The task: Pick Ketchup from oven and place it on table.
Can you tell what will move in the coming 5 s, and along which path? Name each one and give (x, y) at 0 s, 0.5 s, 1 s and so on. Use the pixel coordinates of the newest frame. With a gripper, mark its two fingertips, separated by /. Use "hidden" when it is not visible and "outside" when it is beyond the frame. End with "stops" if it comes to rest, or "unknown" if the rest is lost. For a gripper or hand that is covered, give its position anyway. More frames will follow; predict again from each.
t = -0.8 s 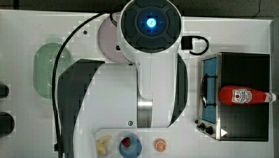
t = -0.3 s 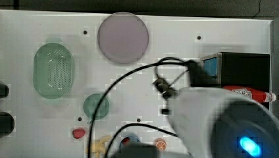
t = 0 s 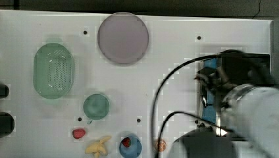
red ketchup bottle: hidden (246, 95) hidden hidden hidden hidden (142, 51) (153, 63) (156, 77) hidden hidden
gripper: (217, 108)/(200, 80) (249, 103)/(241, 78) (260, 110)/(260, 86) (234, 105)/(233, 86) (243, 107)/(242, 92) (206, 60)/(199, 42) (134, 78)/(124, 67) (152, 93)/(144, 82) (154, 96)/(145, 84) (155, 96)/(145, 81) (157, 73)/(141, 50)

